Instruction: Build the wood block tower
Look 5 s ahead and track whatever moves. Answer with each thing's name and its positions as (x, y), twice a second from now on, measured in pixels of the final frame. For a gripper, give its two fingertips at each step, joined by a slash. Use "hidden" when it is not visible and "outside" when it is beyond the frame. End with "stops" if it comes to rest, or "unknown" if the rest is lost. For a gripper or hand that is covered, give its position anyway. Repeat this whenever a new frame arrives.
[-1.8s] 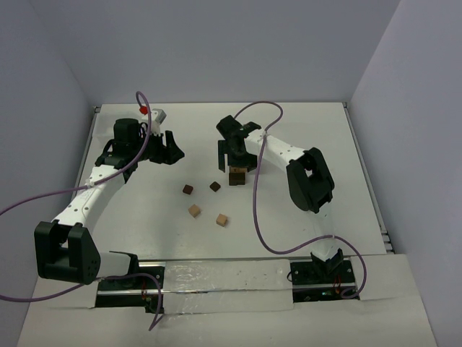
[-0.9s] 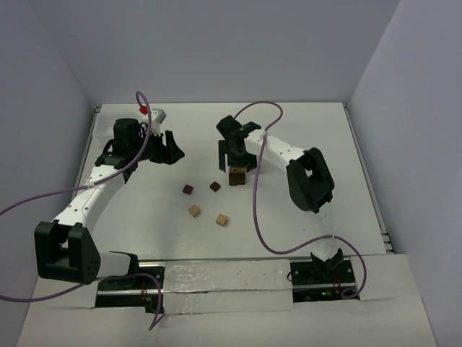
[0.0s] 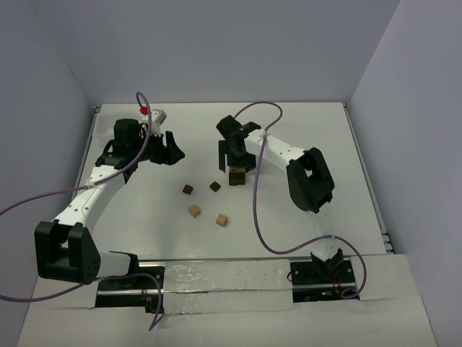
light wood cube: (222, 220) (222, 220) (222, 220) (222, 220) hidden hidden hidden hidden (199, 215) stops
robot's left gripper: (171, 151)/(184, 154) (171, 151)/(185, 154) (170, 151)/(185, 154) (169, 155)/(184, 164) (162, 158)/(175, 167) (160, 158)/(173, 165) (155, 156)/(168, 162) (152, 155)/(165, 160) (149, 154)/(162, 159) (152, 166)/(168, 173) (171, 183)/(188, 196)
robot's right gripper: (226, 171)/(246, 171) (224, 172)/(247, 171) (227, 176)/(251, 175) (223, 190)/(243, 178) (216, 223)/(226, 208) (218, 226)/(225, 215) (203, 221)/(207, 213) (196, 219)/(201, 211) (194, 222)/(203, 207) (213, 189)/(227, 169) (245, 178)/(263, 163)

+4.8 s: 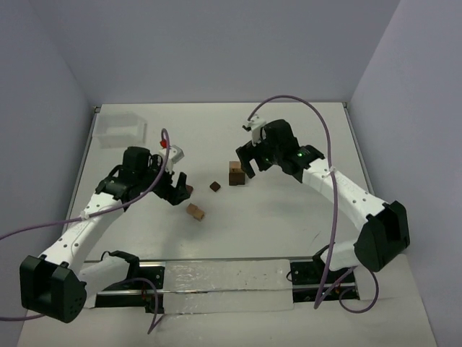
light wood cube: (199, 215) (199, 215) (199, 215) hidden (199, 215) (204, 210) (217, 199) (230, 188) (240, 182) (239, 179) (239, 176)
light wood cube: (191, 209) hidden hidden hidden (191, 209) (197, 204) (209, 195) (222, 185) (231, 180) (231, 178) (230, 176)
robot's left gripper: (173, 182)/(189, 194) (185, 196)/(200, 212) (182, 207)/(199, 219) (186, 206)/(203, 218) (187, 208)/(203, 218) (191, 205)/(204, 212) (206, 174)/(222, 176) (224, 182)/(240, 185) (228, 179)/(244, 182) (230, 180)/(246, 181) (226, 176)/(242, 175)
robot's right gripper: (241, 168)/(260, 153) (244, 179)/(262, 164) (245, 181)/(263, 166) (245, 180)/(263, 166) (245, 180)/(263, 166) (247, 178)/(266, 165) (260, 165)/(282, 157) (269, 159)/(292, 155) stops

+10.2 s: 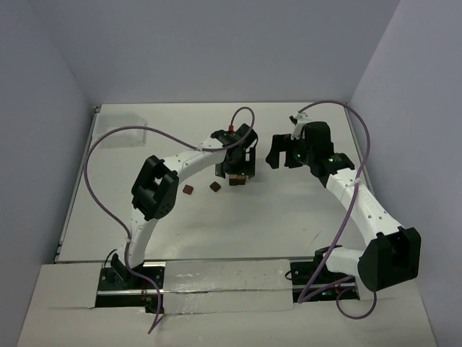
robot's left gripper: (226, 177)/(248, 178) (227, 160)/(252, 162) (170, 149)/(190, 149) (149, 155)/(167, 158) (151, 159)/(166, 162) (153, 160)/(167, 162) (152, 159)/(166, 162) (152, 159)/(165, 161) (152, 159)/(165, 161) (152, 158)/(165, 160) (151, 155)/(162, 157)
robot's right gripper: (267, 159)/(289, 156) (267, 158)/(288, 155) (242, 171)/(261, 157) (194, 172)/(205, 159) (204, 186)/(211, 177) (205, 190)/(215, 179) (208, 192)/(216, 182) (207, 200)/(212, 191) (208, 206)/(213, 193) (211, 202)/(214, 195) (228, 171)/(229, 164)

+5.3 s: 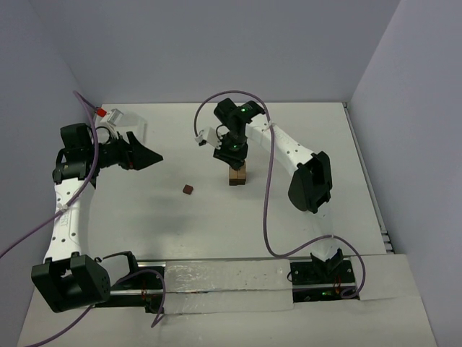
robot's left gripper: (150, 154)/(162, 156) (150, 154)/(161, 156) (149, 154)/(161, 155) (150, 154)/(161, 155) (149, 154)/(160, 155) (149, 154)/(160, 155) (149, 154)/(160, 155) (145, 152)/(156, 151) (140, 148)/(151, 147) stops
robot's right gripper: (235, 170)/(237, 162) (237, 169)/(238, 162) (237, 171)/(238, 163) (237, 171)/(237, 164) (237, 171)/(238, 164) (237, 171)/(238, 163) (236, 171)/(237, 158) (204, 150)/(210, 128) (183, 192)/(189, 175) (181, 191)/(186, 177) (183, 191)/(186, 182)

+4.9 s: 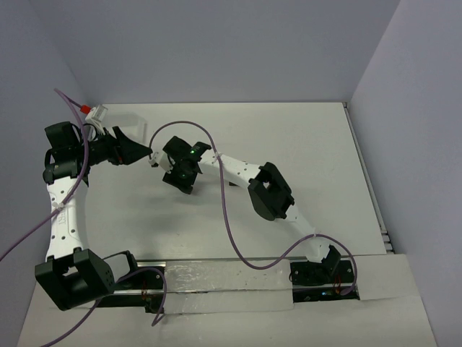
reddish-brown wood cube: (188, 189) hidden hidden hidden (230, 150) (236, 160) (237, 163) stops
robot's right gripper: (183, 192)/(187, 182) (183, 194)/(187, 182) (184, 194)/(187, 186) (196, 187)/(198, 179) (225, 153)/(228, 146) (235, 163)/(237, 156) (236, 168)/(238, 161) stops

